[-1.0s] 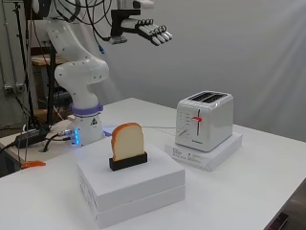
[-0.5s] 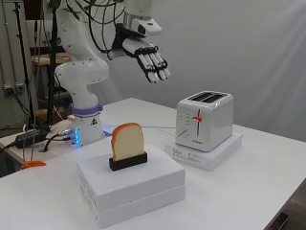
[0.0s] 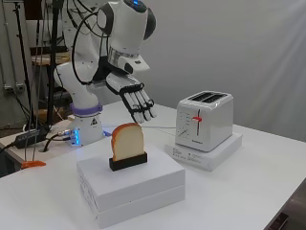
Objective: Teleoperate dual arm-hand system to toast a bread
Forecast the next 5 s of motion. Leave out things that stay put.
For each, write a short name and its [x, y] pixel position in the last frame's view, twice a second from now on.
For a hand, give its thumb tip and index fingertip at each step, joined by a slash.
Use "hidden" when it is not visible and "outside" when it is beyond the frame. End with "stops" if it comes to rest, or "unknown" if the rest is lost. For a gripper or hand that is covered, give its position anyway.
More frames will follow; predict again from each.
slice of bread: [128, 144] [131, 143] [134, 143] [131, 139] [171, 91] [208, 66] [215, 80] [216, 79] [214, 83] [212, 95] [212, 98]
black bread holder: [128, 161] [132, 160] [136, 158] [138, 159] stops
flat white box: [129, 175] [134, 175] [138, 175] stops
five-fingered robot hand: [135, 109]/[155, 116] [134, 120]/[149, 125] [133, 131]/[143, 134] [127, 132]/[136, 133] [167, 83]/[178, 83] [204, 58]/[216, 56] [213, 73]/[224, 73] [215, 73]/[226, 74] [212, 77]/[224, 78] [213, 80]/[231, 76] [206, 91]/[224, 93]

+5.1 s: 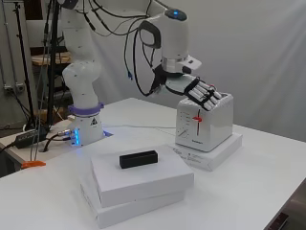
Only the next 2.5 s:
slice of bread: [212, 98] [212, 98] [212, 99] [212, 99] [212, 106] [212, 108]
red toaster lever: [197, 119] [197, 119] [197, 119] hidden [197, 131] [197, 131]
five-fingered robot hand: [204, 94]/[221, 97] [202, 97]/[223, 99] [191, 117]/[209, 123] [191, 132]/[209, 138] [184, 149]/[202, 156] [190, 123]/[208, 128]

